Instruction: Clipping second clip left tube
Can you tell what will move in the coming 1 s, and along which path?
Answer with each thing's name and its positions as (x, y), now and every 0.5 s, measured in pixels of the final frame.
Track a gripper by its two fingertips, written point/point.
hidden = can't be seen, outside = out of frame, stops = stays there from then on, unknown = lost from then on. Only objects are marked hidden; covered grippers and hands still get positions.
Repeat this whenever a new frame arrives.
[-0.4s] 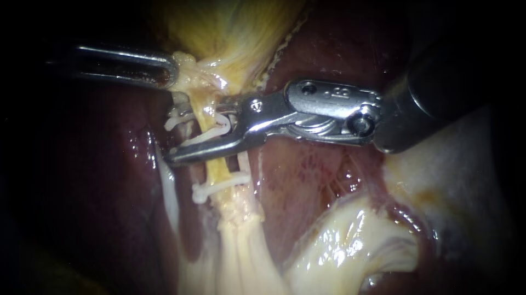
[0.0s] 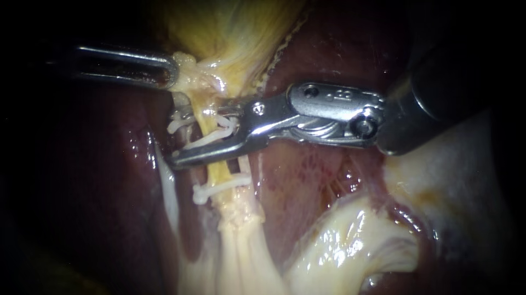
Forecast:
white surgical clip: (204, 133) (208, 162) (209, 184)
right gripper: (170, 163)/(174, 116) (173, 191)/(178, 141) (175, 212)/(178, 171)

